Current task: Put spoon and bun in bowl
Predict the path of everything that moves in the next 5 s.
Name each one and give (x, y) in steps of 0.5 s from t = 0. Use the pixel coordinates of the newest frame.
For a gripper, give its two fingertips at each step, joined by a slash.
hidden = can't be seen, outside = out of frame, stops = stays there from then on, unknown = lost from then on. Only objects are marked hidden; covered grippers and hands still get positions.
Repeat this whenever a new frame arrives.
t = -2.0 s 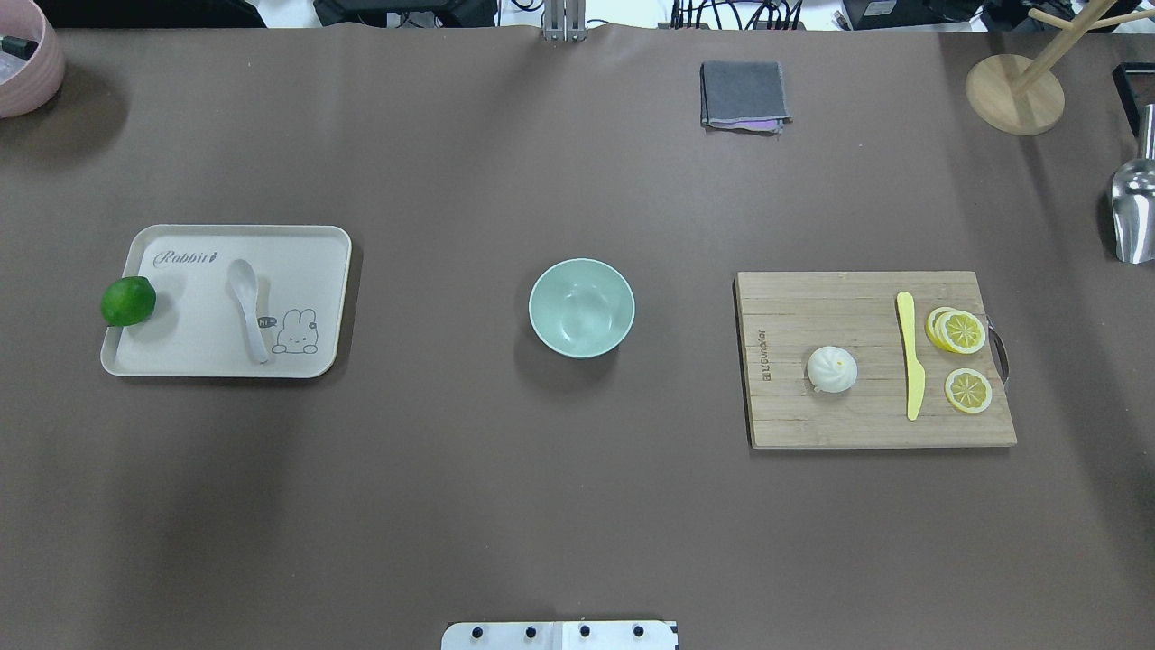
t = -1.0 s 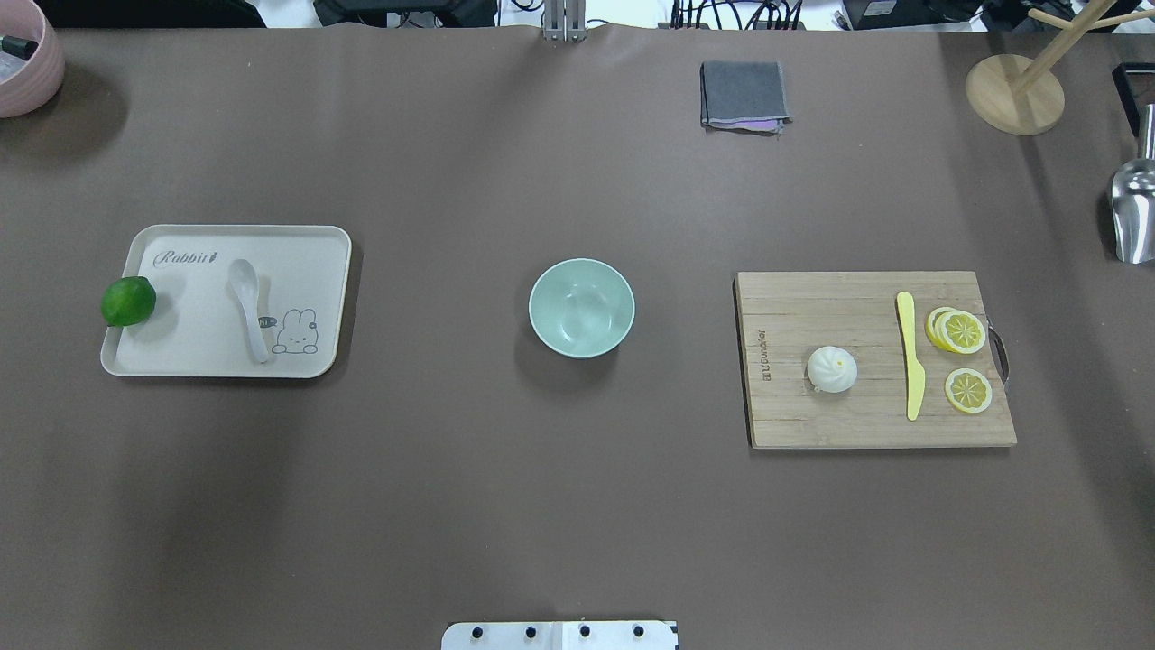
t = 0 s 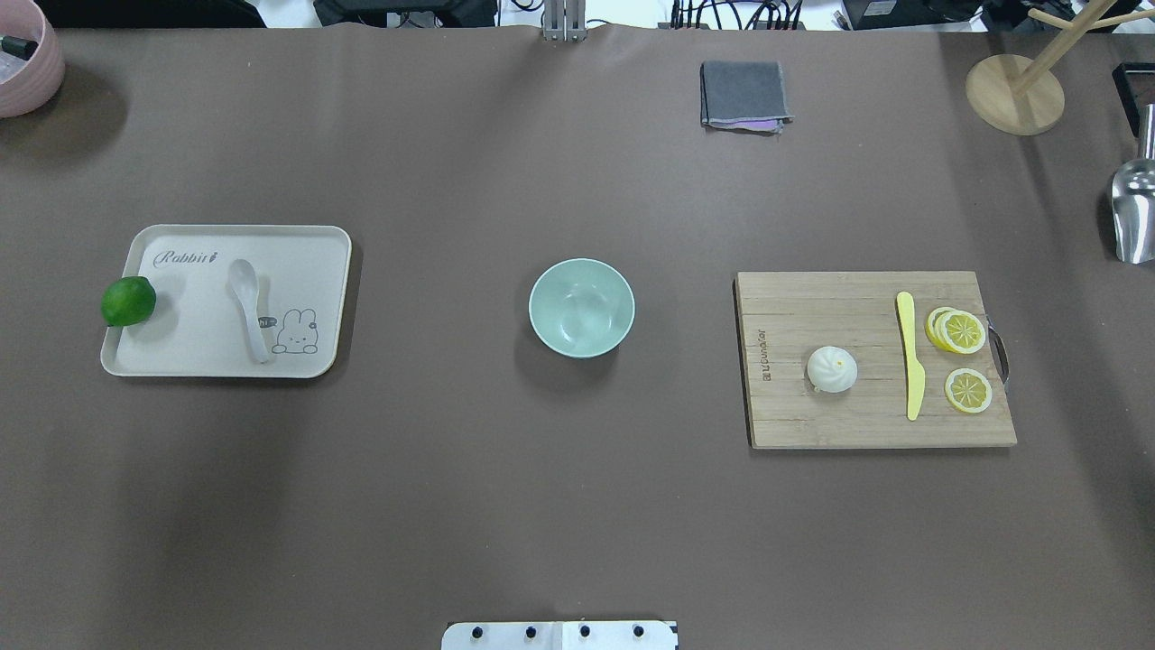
robot's left gripper: outside outside outside outside outside/(42, 214) (116, 185)/(185, 193) (192, 209)/(262, 221) (203, 254)/(274, 259) (198, 291)/(265, 294) (211, 307)/(275, 311) (227, 323)/(284, 328)

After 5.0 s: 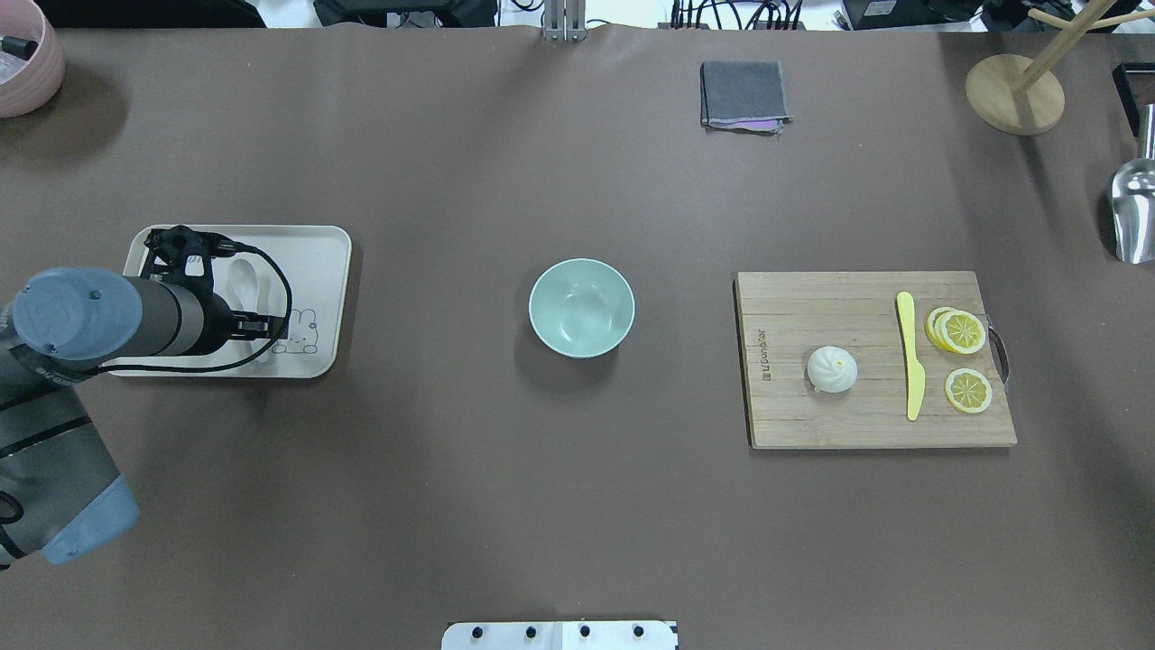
white ceramic spoon: (247, 309) (254, 304) (297, 276) (340, 247) (430, 249) (476, 253) (504, 262) (539, 307) (569, 347) (578, 343) (575, 325)
robot's left gripper: (226, 323)/(284, 327) (245, 326)/(274, 328) (252, 310)/(264, 311) (324, 266)/(336, 267) (438, 271)/(451, 271) (478, 279)/(491, 279) (495, 276)/(508, 276) (540, 338)/(553, 339) (560, 376)/(574, 377) (572, 367)/(586, 368) (566, 344)/(579, 345)
robot's right gripper: outside outside outside outside (1047, 247)/(1121, 254) (898, 289)/(970, 303) (830, 333)/(900, 344) (808, 339)/(876, 349) (802, 349)/(870, 358) (798, 358)/(865, 367) (805, 363)/(851, 369)

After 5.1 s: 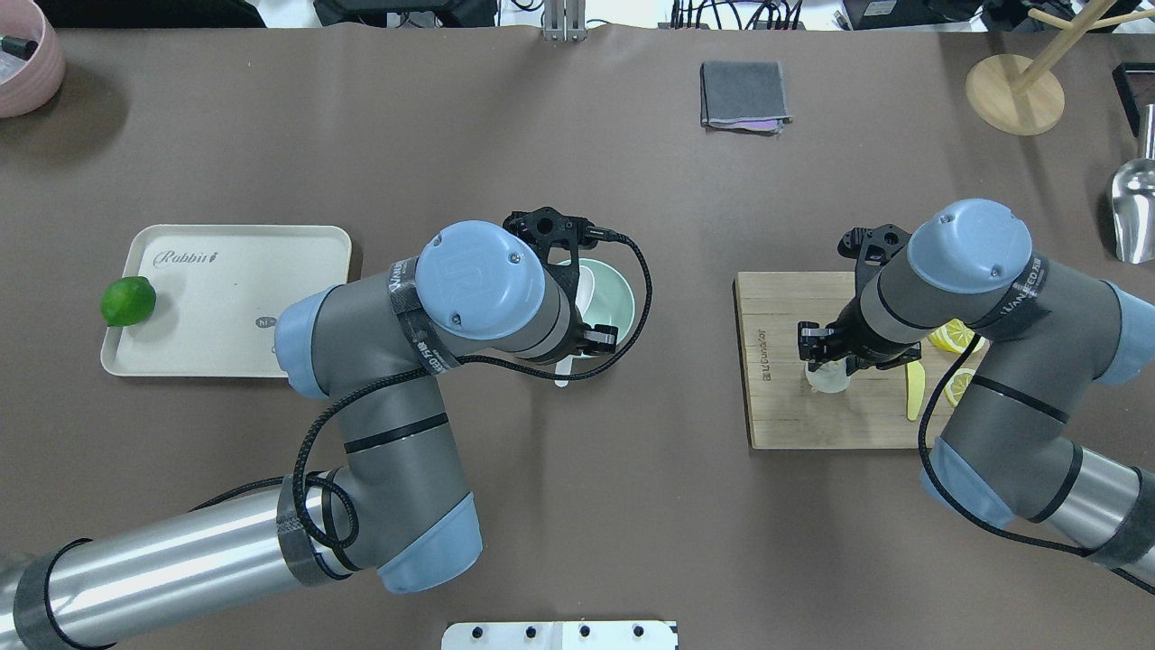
white steamed bun: (828, 370) (821, 363) (808, 350) (769, 318) (693, 274) (618, 265) (580, 291) (592, 300) stops
robot's left gripper: (566, 343)/(580, 344) (567, 329)/(580, 330) (571, 308)/(585, 309) (531, 281)/(599, 287) (370, 222)/(438, 240) (169, 158)/(236, 182) (139, 137)/(206, 160) (142, 133)/(209, 156) (134, 143)/(200, 165) (10, 118)/(82, 141) outside
robot's right gripper: (809, 365)/(845, 369) (813, 358)/(831, 360) (805, 346)/(813, 348) (776, 318)/(785, 319) (690, 262)/(699, 264) (589, 257)/(598, 259) (558, 281)/(589, 287) (543, 267)/(613, 280) (751, 193)/(826, 194) (1036, 118)/(1118, 103) outside

